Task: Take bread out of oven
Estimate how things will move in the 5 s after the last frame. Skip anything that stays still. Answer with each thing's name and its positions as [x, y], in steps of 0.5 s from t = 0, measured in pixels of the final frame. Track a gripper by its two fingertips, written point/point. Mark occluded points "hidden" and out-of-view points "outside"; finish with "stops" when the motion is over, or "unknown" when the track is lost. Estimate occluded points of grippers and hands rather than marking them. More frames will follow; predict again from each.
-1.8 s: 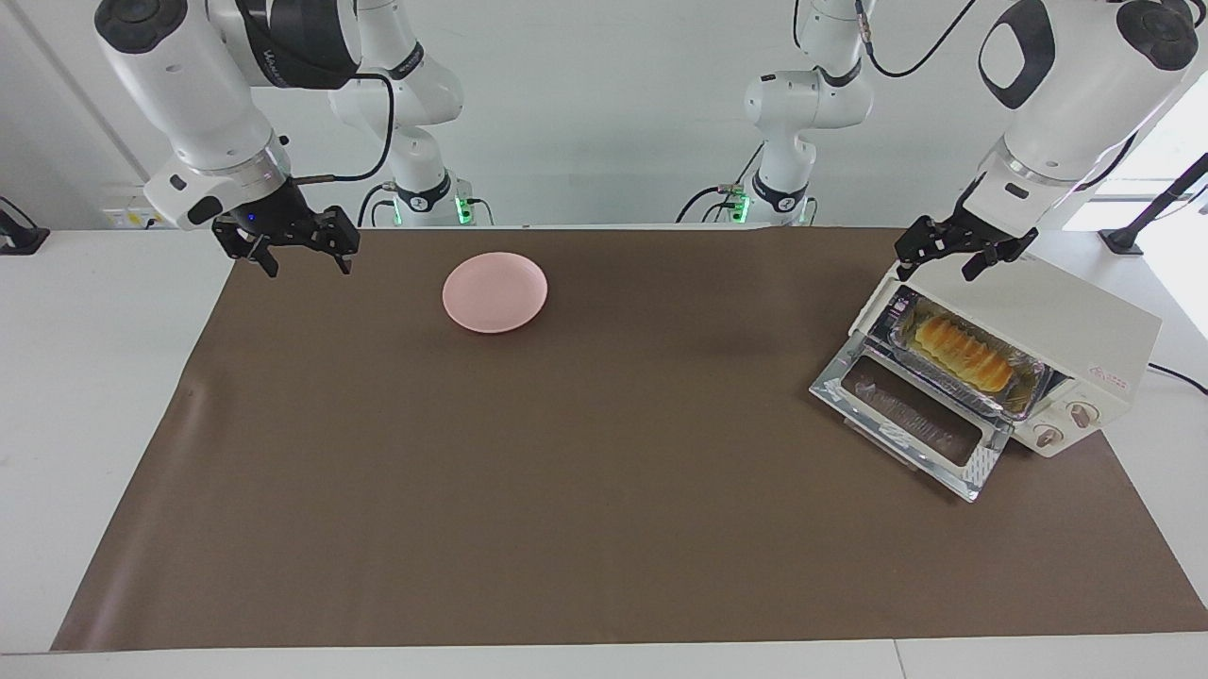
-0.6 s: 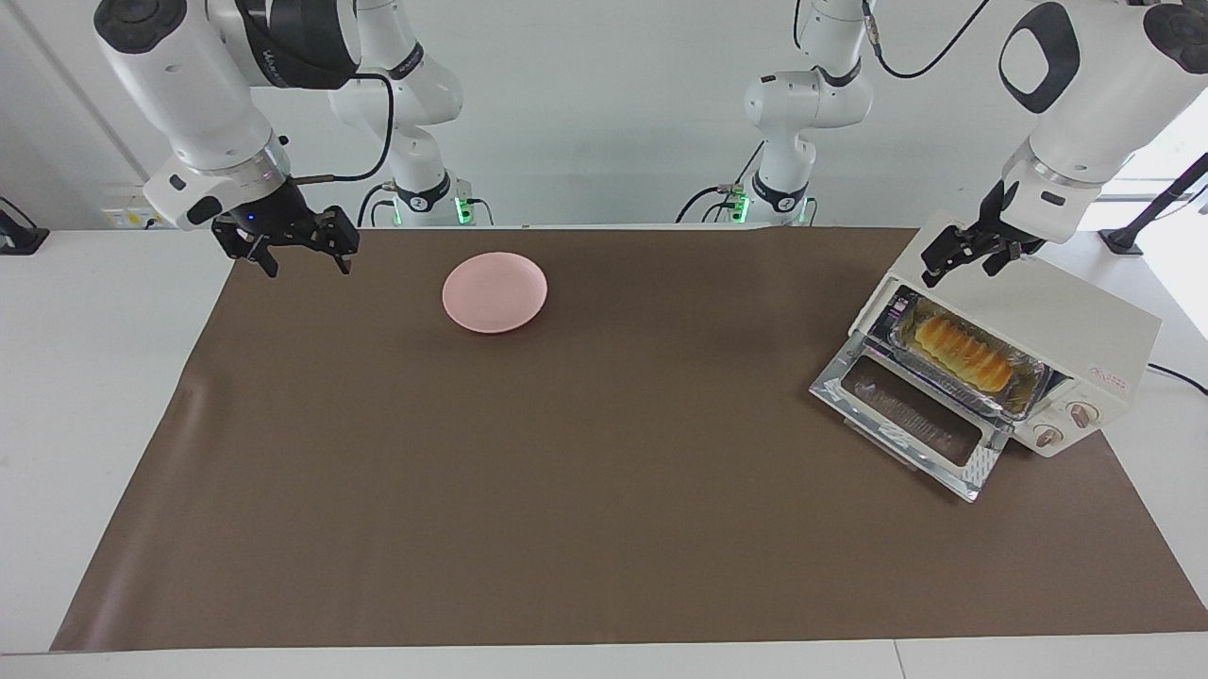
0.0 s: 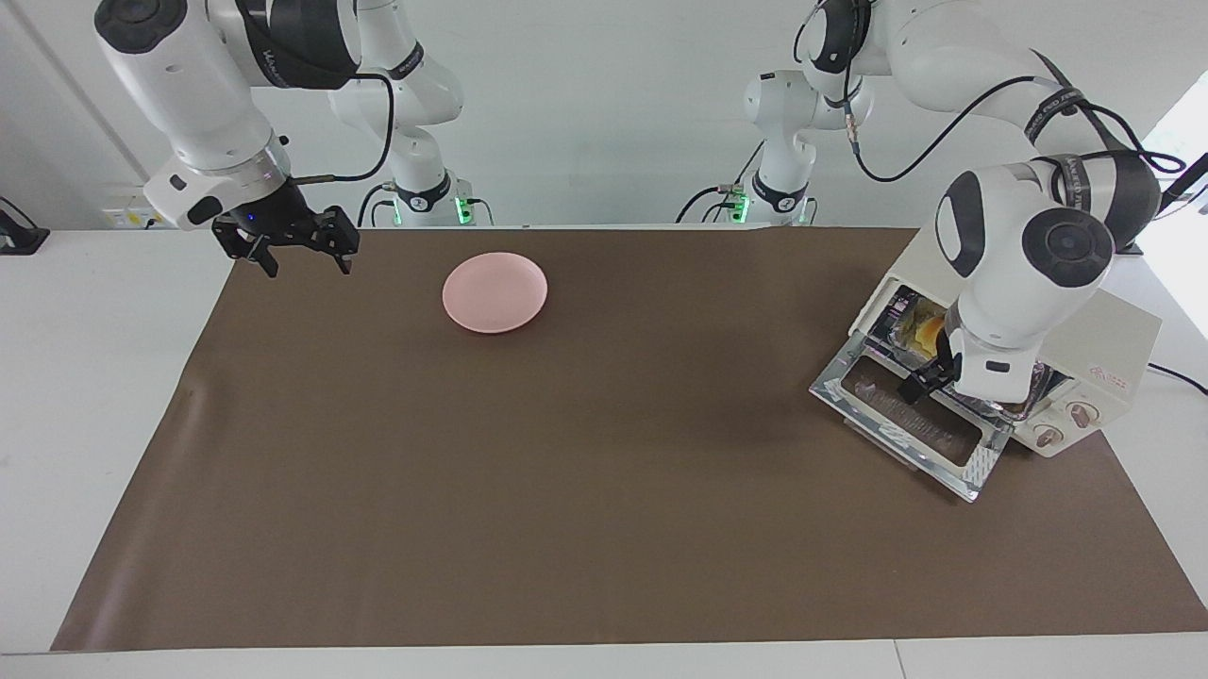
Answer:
golden ridged bread loaf: [963, 353] [963, 353] [963, 353] [957, 359] [933, 371] [812, 402] [681, 385] [648, 381] stops
aluminium foil tray: [961, 356] [961, 356] [961, 357] [955, 362] [930, 375] [813, 404] [680, 384] [643, 376] stops
robot's left gripper: [918, 398]/[968, 365] [944, 410]/[979, 366] [934, 414]/[962, 369] [927, 413]/[942, 387] [935, 408]/[935, 408] [741, 413]/[742, 412] [609, 388]/[610, 388] [589, 381]/[611, 379] [729, 353]/[787, 335] [913, 296]/[968, 277] [950, 248]/[1006, 236]

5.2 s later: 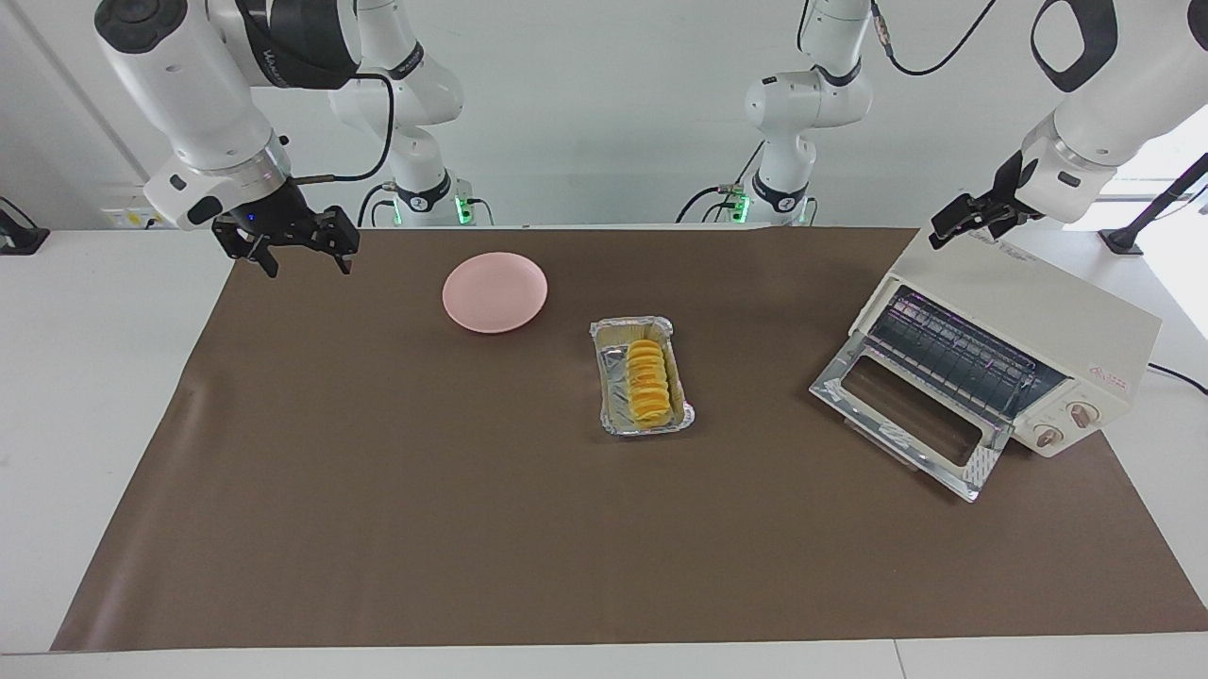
robot's left gripper: [940, 244]/[996, 233] [919, 250]/[976, 241] stops

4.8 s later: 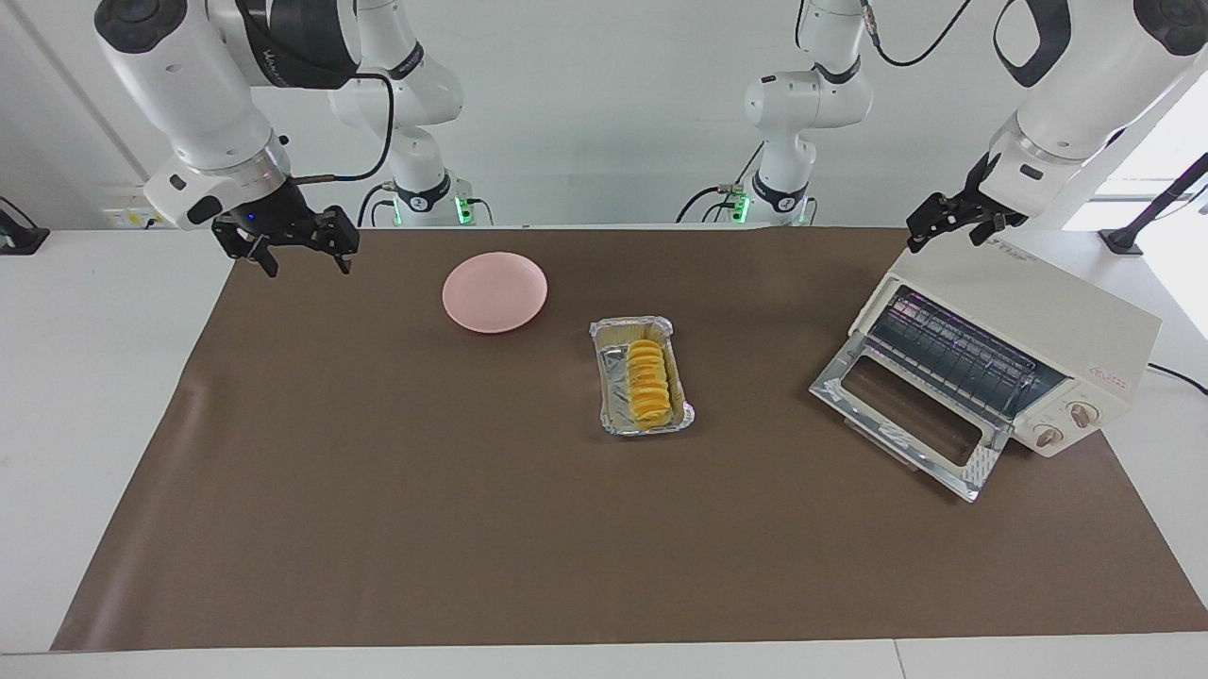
golden ridged bread loaf: [647, 381] [647, 381] [647, 381] [647, 381] [647, 381] [645, 382] [584, 409] [511, 413] [484, 416] stops
aluminium foil tray: [642, 375] [642, 375] [642, 375] [642, 375] [642, 375] [641, 376] [578, 404] [498, 411] [469, 413] stops
robot's right gripper: [276, 271]/[344, 268] [301, 272]/[369, 268] [458, 325]/[519, 319] [546, 374]/[600, 369] [564, 387]/[614, 385] [584, 378]/[610, 378] [535, 400]/[536, 400] [435, 415]/[436, 414] [423, 410]/[439, 409] [464, 406]/[516, 400] [463, 417]/[513, 414]

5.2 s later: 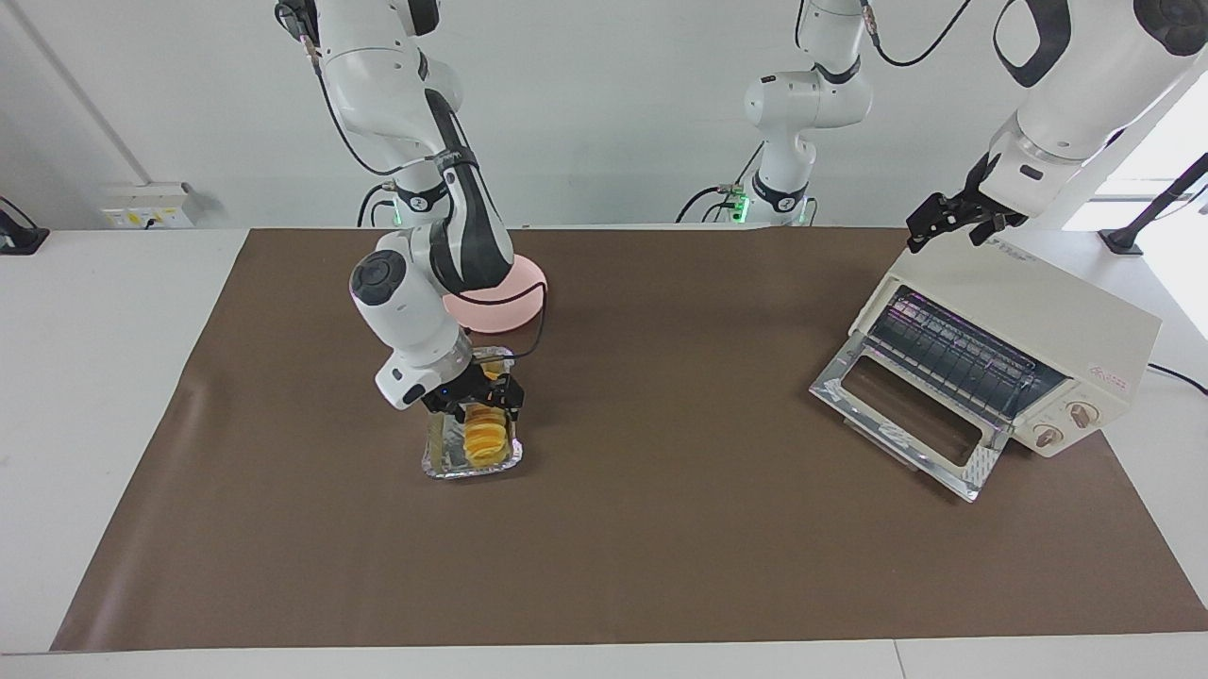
golden ridged bread loaf: [485, 417] [493, 415] [493, 403] [483, 313] [480, 281] [493, 284] stops
robot's right gripper: [463, 419]/[511, 416] [478, 419]/[500, 419] [485, 407]/[489, 406] [476, 316]/[480, 316] [477, 288]/[481, 287] [490, 288]/[493, 288] [482, 292]/[502, 290] [435, 295]/[485, 288] [341, 257]/[405, 250] [317, 266]/[383, 260] [308, 262]/[374, 257]

